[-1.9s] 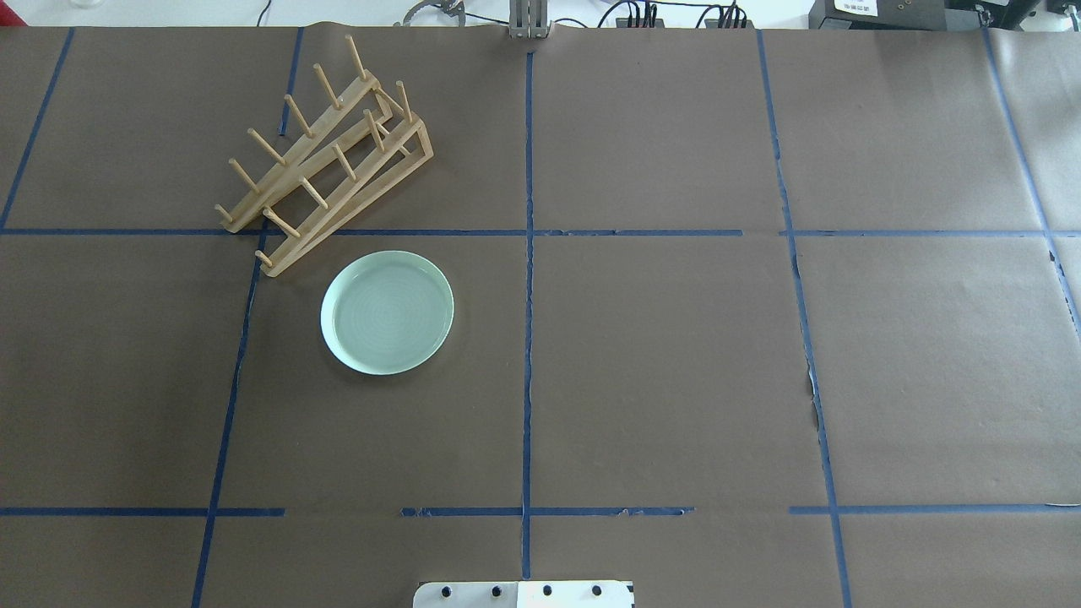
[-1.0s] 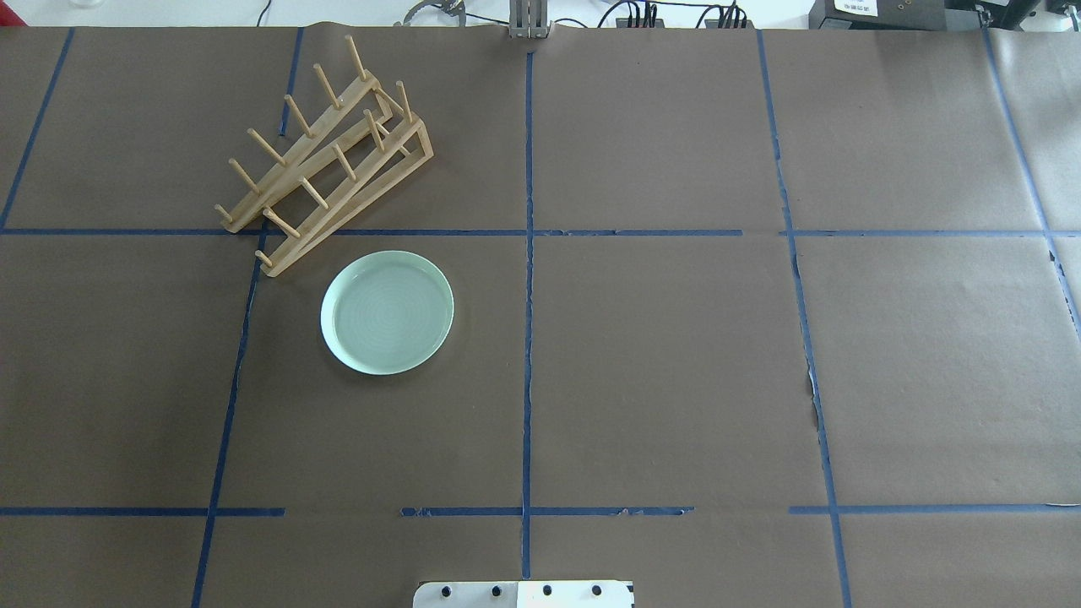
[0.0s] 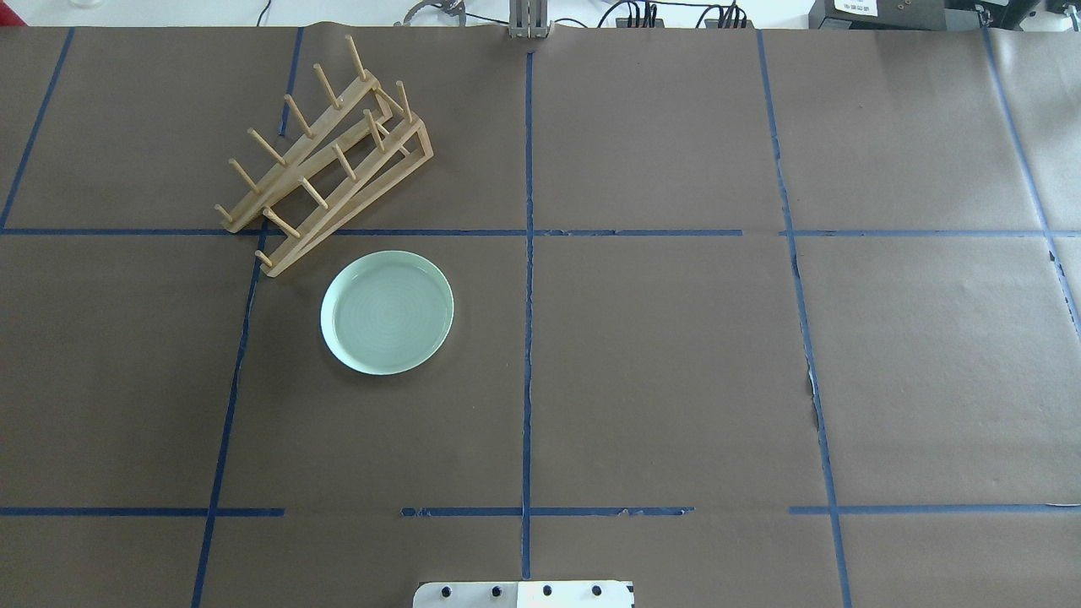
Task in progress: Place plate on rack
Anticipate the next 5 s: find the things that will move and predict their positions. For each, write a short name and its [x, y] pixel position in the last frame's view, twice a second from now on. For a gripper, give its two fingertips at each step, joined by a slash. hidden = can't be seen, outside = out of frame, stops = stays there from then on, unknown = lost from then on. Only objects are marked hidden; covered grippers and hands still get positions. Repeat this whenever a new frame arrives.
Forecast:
pale green plate: [387, 312] [387, 312] [387, 312] [387, 312] [387, 312] [387, 312] [385, 314] [380, 311] [378, 225] [354, 113] [308, 14]
robot's left gripper: outside outside/[25, 130] [209, 218]/[279, 201] [361, 307]/[427, 293] [405, 308]/[466, 301] [414, 322]/[470, 321] [435, 326]/[452, 326] [441, 312]/[443, 312] [437, 177]/[440, 176] [360, 2]/outside outside

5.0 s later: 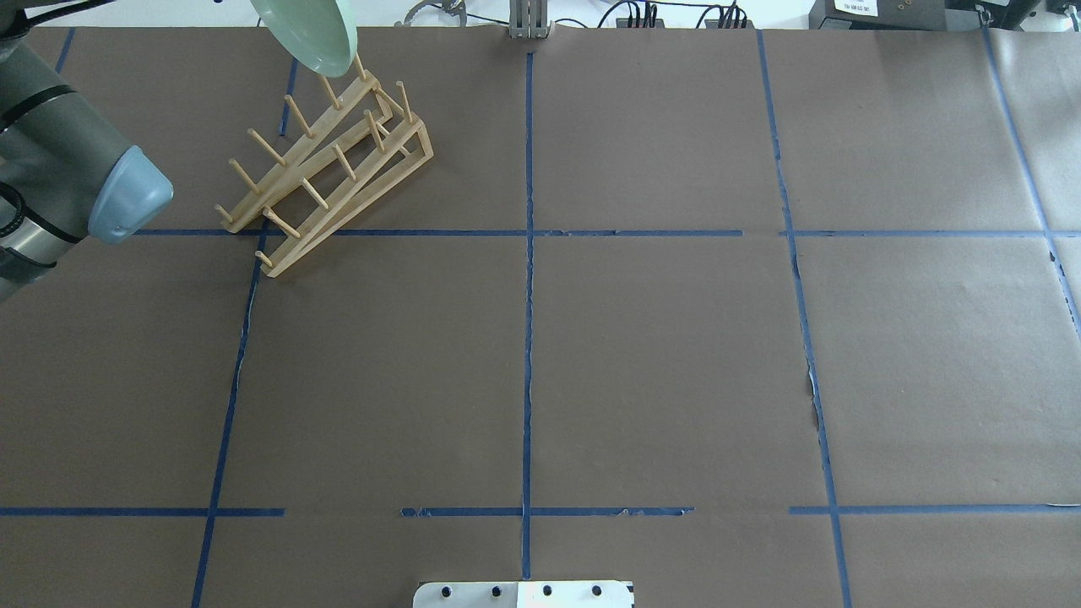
pale green plate: [304, 5] [310, 1] [324, 8] [341, 20] [348, 38] [355, 55] [360, 68] stops
robot's left gripper: outside outside outside outside outside [365, 18]/[366, 16] [366, 28]/[367, 26] [368, 32]/[369, 31] [345, 42]/[368, 2] [223, 38]/outside [46, 79]/[106, 58]

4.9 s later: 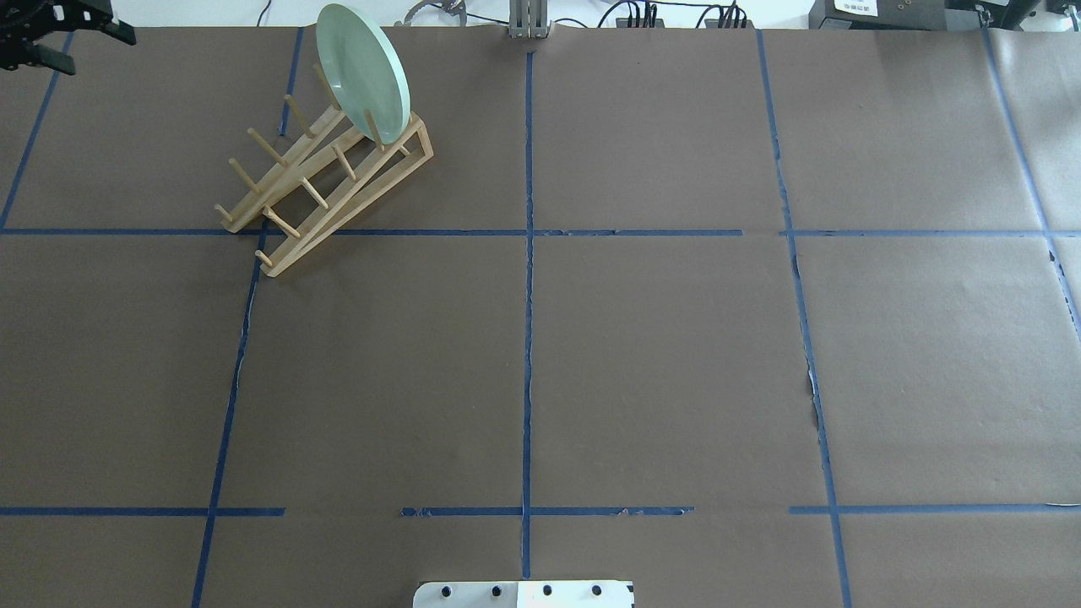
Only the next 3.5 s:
robot's left gripper: [74, 67]/[131, 41] outside outside outside outside outside outside outside

